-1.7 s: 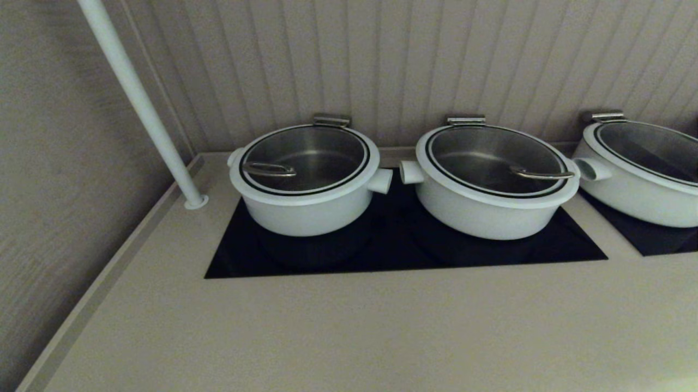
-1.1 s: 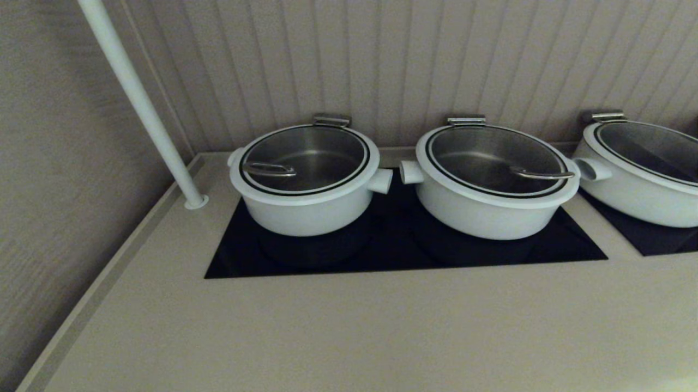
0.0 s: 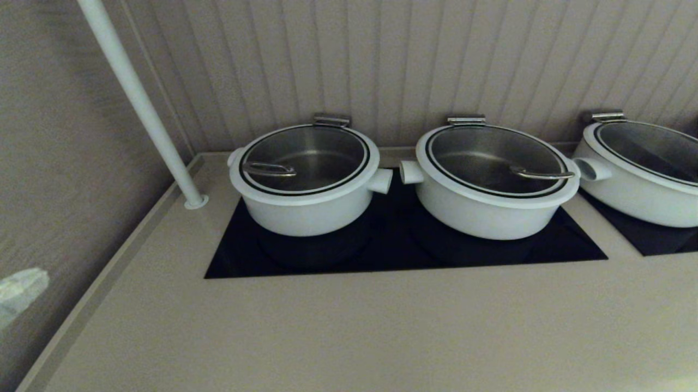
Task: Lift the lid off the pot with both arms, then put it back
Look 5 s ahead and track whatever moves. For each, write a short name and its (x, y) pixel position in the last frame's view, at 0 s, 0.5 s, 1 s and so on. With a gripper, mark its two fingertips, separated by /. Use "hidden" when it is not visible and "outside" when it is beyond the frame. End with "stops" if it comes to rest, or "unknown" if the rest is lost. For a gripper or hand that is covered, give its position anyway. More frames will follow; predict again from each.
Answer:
robot's left gripper: (41, 271)/(44, 272) (148, 246)/(150, 248) (208, 231)/(210, 233) (240, 228)/(241, 228) (262, 211)/(264, 212) (277, 198)/(279, 198) (285, 201)/(286, 201) (283, 187)/(285, 188) (274, 176)/(275, 177) (273, 160)/(274, 161) (272, 153)/(274, 154)

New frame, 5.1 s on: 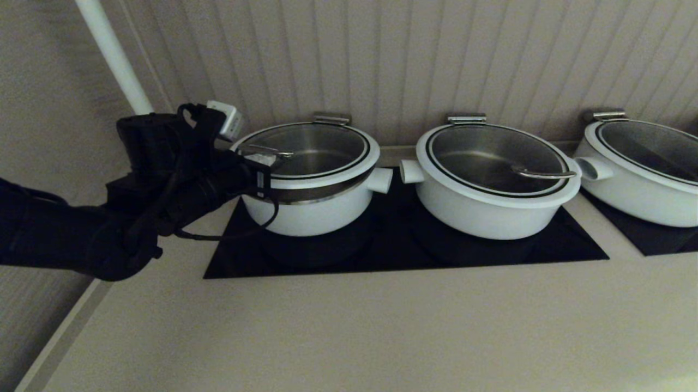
robot's left gripper: (272, 153)/(274, 154) (272, 151)/(273, 152) (272, 142)/(274, 142) (273, 144)/(275, 145) (274, 144)/(275, 144) (275, 135)/(276, 136) (276, 134)/(278, 134) (275, 131)/(277, 132) (275, 125)/(276, 125) stops
robot's right gripper: outside outside (636, 260)/(637, 258) (517, 263)/(518, 260) (419, 232)/(419, 229) (380, 223)/(381, 221) (366, 223)/(366, 221) (357, 210)/(358, 208) (354, 189)/(356, 188) (354, 179)/(355, 178) (348, 174)/(349, 173)

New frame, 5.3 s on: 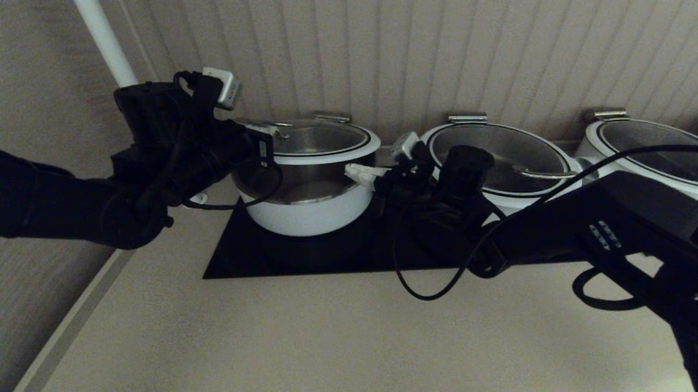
glass pot lid with white rim: (302, 139) (302, 138) (302, 137) (301, 134) (301, 133) (301, 133) (301, 133) (301, 131) (301, 128) (300, 125) (299, 121)
robot's left gripper: (274, 122)/(275, 122) (273, 121)/(275, 122) (273, 120)/(275, 120) (272, 122)/(274, 122) (264, 123)/(266, 124) (253, 126)/(255, 126) (244, 131)/(246, 131) (234, 128)/(236, 128) (226, 154)/(228, 155) (233, 173)/(234, 173) (252, 153)/(253, 153)
robot's right gripper: (344, 166)/(345, 165) (340, 159)/(341, 158) (338, 155)/(339, 154) (343, 146)/(344, 145) (344, 145)/(345, 144) (344, 145)/(345, 144) (344, 144)/(345, 142) (347, 140)/(349, 139) (349, 138)/(350, 137) (350, 134)/(351, 133) (350, 129)/(352, 128)

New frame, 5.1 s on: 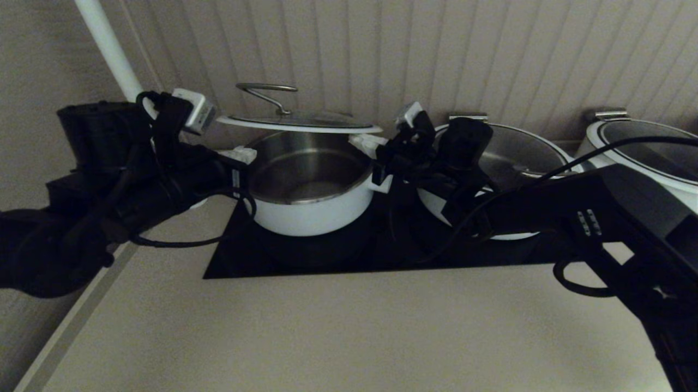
robot's left gripper: (254, 151)/(256, 152) (264, 151)/(266, 151) (267, 139)/(268, 140) (268, 133)/(269, 133) (268, 133)/(270, 134) (267, 132)/(269, 133) (267, 132)/(268, 133) (264, 130)/(266, 131) stops
robot's right gripper: (350, 129)/(351, 128) (348, 129)/(349, 128) (348, 129)/(349, 128) (348, 136)/(349, 135) (358, 167)/(359, 165) (381, 173)/(382, 172) (468, 182)/(469, 181) (590, 234)/(592, 233) (661, 317)/(663, 316) outside outside

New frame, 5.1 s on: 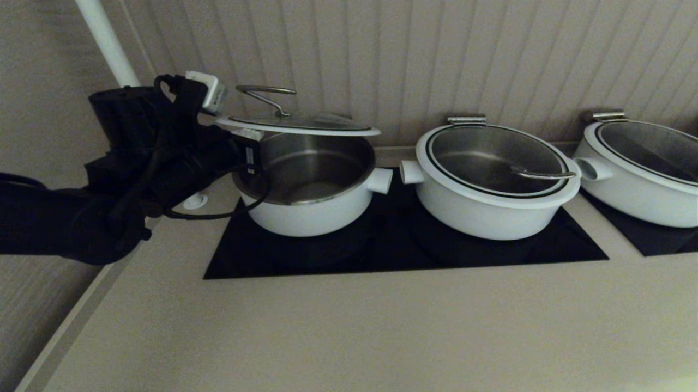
glass pot lid with white rim: (299, 121) (299, 121) (299, 120) (299, 115) (300, 111) (302, 101) (302, 95) (304, 87) (305, 77) (307, 71) (308, 66)
robot's left gripper: (260, 128)/(262, 128) (260, 127)/(262, 128) (259, 126)/(261, 127) (258, 120)/(260, 120) (260, 107)/(261, 108) (259, 86)/(261, 87) (260, 70)/(262, 70) (262, 61)/(263, 62) (264, 42)/(266, 42) (269, 33)/(271, 33) (271, 27)/(273, 27)

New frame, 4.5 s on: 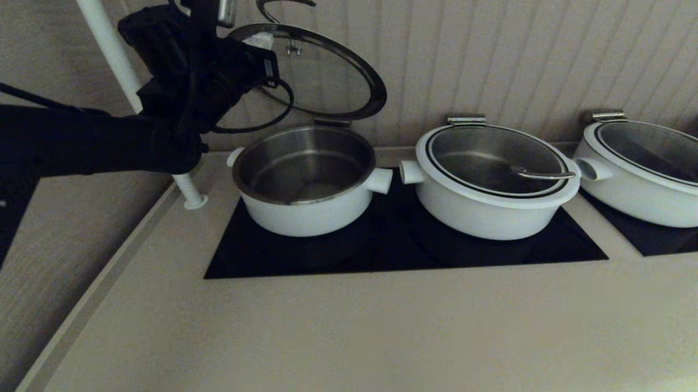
robot's left gripper: (269, 34)/(271, 34) (271, 27)/(273, 27) (269, 36)/(271, 36) (260, 49)/(262, 49) (250, 20)/(252, 20) outside (261, 15)/(262, 15) (262, 22)/(264, 22) (262, 27)/(264, 28) (262, 37)/(264, 38) (259, 39)/(261, 39)

